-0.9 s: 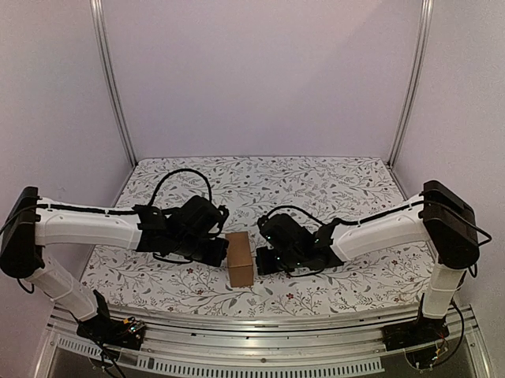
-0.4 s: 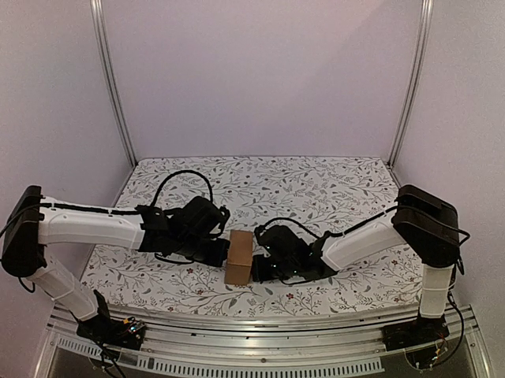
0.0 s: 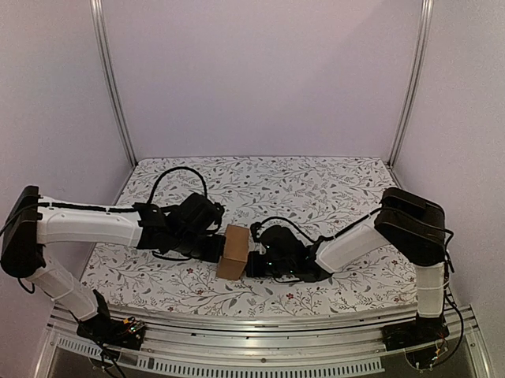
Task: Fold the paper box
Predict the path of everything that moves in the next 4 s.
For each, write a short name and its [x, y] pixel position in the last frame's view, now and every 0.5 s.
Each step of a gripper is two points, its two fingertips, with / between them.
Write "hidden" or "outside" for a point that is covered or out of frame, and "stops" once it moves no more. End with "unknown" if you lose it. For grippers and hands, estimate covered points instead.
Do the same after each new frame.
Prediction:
brown cardboard box: [233, 252] [233, 250] [240, 252] [248, 257] stops
robot's left gripper: [222, 252]/[222, 252] [222, 250]/[222, 250] [234, 242]/[234, 242] [237, 244]/[237, 244] [223, 237]/[223, 237] [182, 211]/[211, 219] [157, 181]/[191, 188] [137, 182]/[168, 184] [134, 182]/[163, 187]
robot's right gripper: [241, 265]/[241, 265] [241, 261]/[241, 261] [252, 261]/[252, 261] [271, 261]/[271, 261] [294, 259]/[299, 258] [298, 234]/[330, 223] [323, 189]/[359, 178] [368, 186]/[401, 182] [375, 187]/[408, 180]

